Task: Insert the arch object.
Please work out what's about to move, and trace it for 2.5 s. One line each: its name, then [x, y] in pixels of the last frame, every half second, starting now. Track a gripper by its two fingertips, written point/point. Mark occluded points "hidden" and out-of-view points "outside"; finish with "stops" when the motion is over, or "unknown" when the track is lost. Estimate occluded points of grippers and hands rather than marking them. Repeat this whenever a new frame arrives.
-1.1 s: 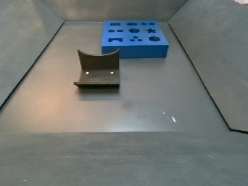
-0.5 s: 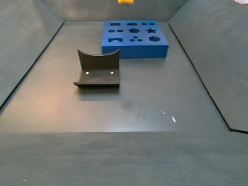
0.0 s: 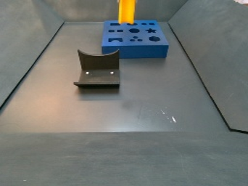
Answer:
yellow arch block: [127, 9] [122, 15] [119, 23] [117, 31] [116, 29] [115, 28]
robot gripper: [118, 2]/[137, 3] [113, 11]/[132, 12] [110, 21]/[128, 22] [108, 31]/[125, 32] [108, 29]/[124, 30] [107, 27]/[124, 29]

